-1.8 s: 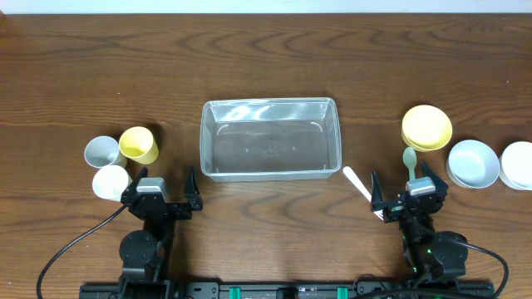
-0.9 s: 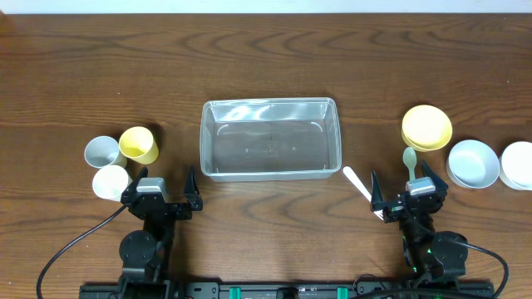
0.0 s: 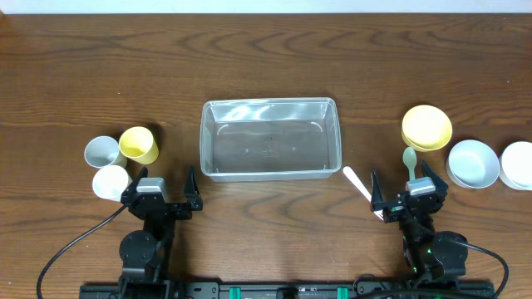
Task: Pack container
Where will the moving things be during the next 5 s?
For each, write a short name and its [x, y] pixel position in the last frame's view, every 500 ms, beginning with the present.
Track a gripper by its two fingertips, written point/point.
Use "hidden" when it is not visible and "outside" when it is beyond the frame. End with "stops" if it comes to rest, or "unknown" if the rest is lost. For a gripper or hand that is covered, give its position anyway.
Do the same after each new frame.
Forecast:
robot's left gripper: [146, 169]/[190, 168] [146, 169]/[190, 168] [146, 169]/[190, 168] [146, 169]/[190, 168] [146, 169]/[190, 168] [146, 168]/[190, 169] [128, 161]/[178, 161] [139, 146]/[187, 147] [120, 141]/[165, 132] [124, 147]/[164, 135] [127, 144]/[166, 132]
robot's right gripper: [373, 173]/[419, 162] [373, 173]/[419, 162] [373, 173]/[419, 162] [373, 173]/[419, 162] [373, 173]/[419, 162] [373, 173]/[418, 163] [375, 169]/[418, 163] [378, 166]/[423, 165] [388, 151]/[433, 155] stops

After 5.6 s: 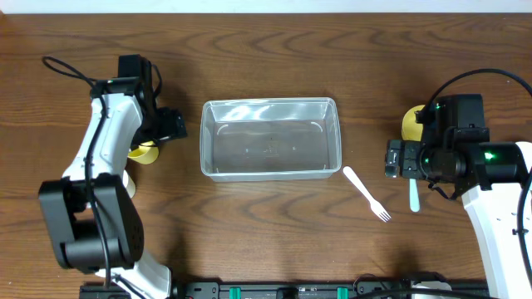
yellow cup: [139, 145] [142, 148] [145, 150] [144, 151] [188, 137] [222, 128] [231, 130] [224, 129] stops
robot's left gripper: [139, 144]/[178, 135] [152, 149]/[172, 145] [161, 148]/[162, 148] [161, 147]/[161, 147] [213, 113]/[214, 113] [243, 128]/[244, 129] [246, 135]/[247, 135] [222, 128]/[241, 132] [216, 115]/[251, 122] [107, 143]/[150, 122] [107, 185]/[141, 158]

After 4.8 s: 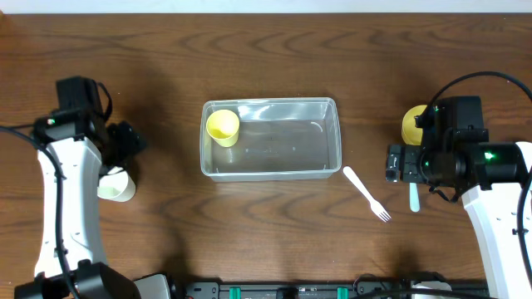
white cup: [114, 184] [114, 184] [116, 185] [121, 187] [146, 160] [190, 140] [214, 149] [218, 154] [220, 156] [218, 163] [219, 161]
robot's left gripper: [98, 176]/[133, 148] [113, 191]/[145, 164] [122, 187]/[144, 170] [133, 179]/[134, 178] [160, 154]/[161, 154] [219, 133]/[220, 133] [234, 149]/[235, 149] [236, 153]/[237, 153] [235, 160]/[236, 160] [222, 163]/[246, 165] [204, 128]/[242, 131]

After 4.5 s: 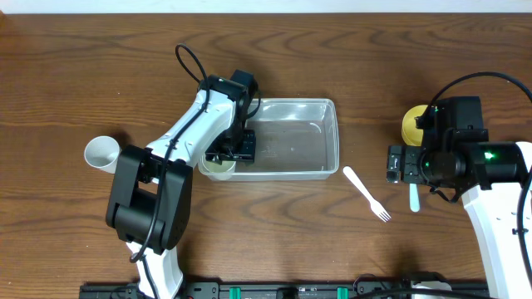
grey cup: [106, 154] hidden hidden [106, 154] [106, 155] [109, 158] [111, 160] hidden hidden hidden [255, 130]
robot's left gripper: [222, 163]/[246, 165] [204, 128]/[242, 131] [104, 125]/[147, 110] [104, 152]/[139, 135] [118, 160]/[142, 148] [128, 156]/[132, 154] [131, 140]/[132, 139] [229, 111]/[230, 111] [265, 131]/[266, 131] [269, 136]/[269, 136] [266, 135]/[267, 136]
robot's right gripper: [389, 165]/[435, 170] [390, 165]/[436, 170] [390, 165]/[436, 170] [390, 165]/[436, 170] [390, 167]/[436, 172] [390, 167]/[436, 172] [392, 156]/[438, 164] [432, 148]/[475, 171] [431, 152]/[475, 175] stops

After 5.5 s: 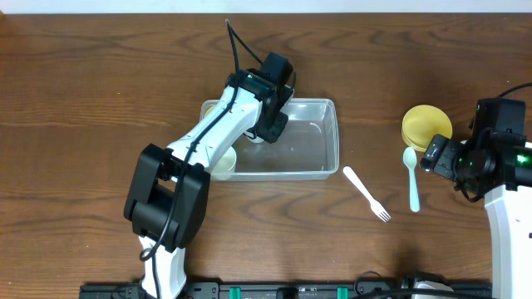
yellow bowl: [426, 128] [426, 128] [426, 128] [426, 128] [426, 128] [426, 128] [427, 128] [428, 128] [428, 128] [423, 110] [414, 83]
robot's left gripper: [260, 127]/[272, 134] [252, 120]/[276, 134] [206, 90]/[246, 104] [129, 108]/[170, 97] [133, 109]/[173, 97] stops
robot's right gripper: [430, 157]/[474, 178] [430, 157]/[475, 178] [430, 157]/[474, 178] [426, 117]/[473, 130] [396, 113]/[436, 117] [394, 124]/[419, 127] [399, 123]/[414, 125] [399, 127]/[409, 128] [403, 127]/[405, 128] [406, 123]/[406, 123] [344, 81]/[344, 81]

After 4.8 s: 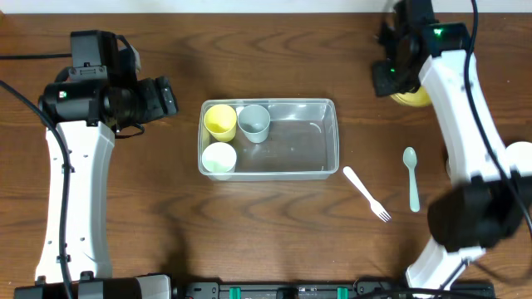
yellow bowl: [414, 83] hidden hidden hidden [298, 135] stops
grey bowl: [473, 164] [473, 164] [473, 164] [473, 164] [473, 164] [473, 164] [473, 164] [472, 164] [466, 162] [462, 152] hidden
robot's right gripper: [385, 84]/[385, 84] [300, 110]/[302, 108] [290, 137]/[291, 137] [286, 146]/[296, 134] [291, 129]/[312, 115] [451, 93]/[489, 113] [436, 140]/[465, 160] [430, 147]/[456, 163] [444, 155]/[444, 155] [443, 150]/[443, 150] [362, 90]/[362, 90]

